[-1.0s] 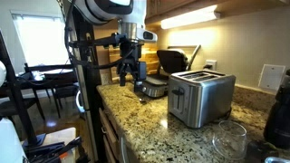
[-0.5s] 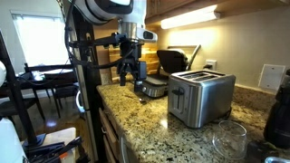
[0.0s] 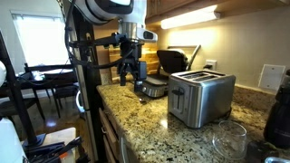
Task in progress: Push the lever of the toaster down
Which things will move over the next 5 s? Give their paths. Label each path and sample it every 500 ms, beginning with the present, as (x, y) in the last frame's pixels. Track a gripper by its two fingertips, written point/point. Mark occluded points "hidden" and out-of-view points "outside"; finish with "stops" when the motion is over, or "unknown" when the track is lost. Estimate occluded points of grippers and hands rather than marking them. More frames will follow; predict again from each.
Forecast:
black toaster lever: (178, 92) (178, 92) (178, 92) (178, 92) (178, 92) (178, 93) (178, 96) (177, 105) stops
robot gripper: (123, 86)/(137, 91) (139, 83)/(153, 89) (156, 80)/(169, 87) (164, 83)/(171, 87) (167, 86)/(169, 88) (173, 90)/(175, 91) (177, 94)/(179, 95) (175, 104)/(178, 105) (175, 103)/(177, 104) (167, 93)/(169, 94) (158, 82)/(161, 83)

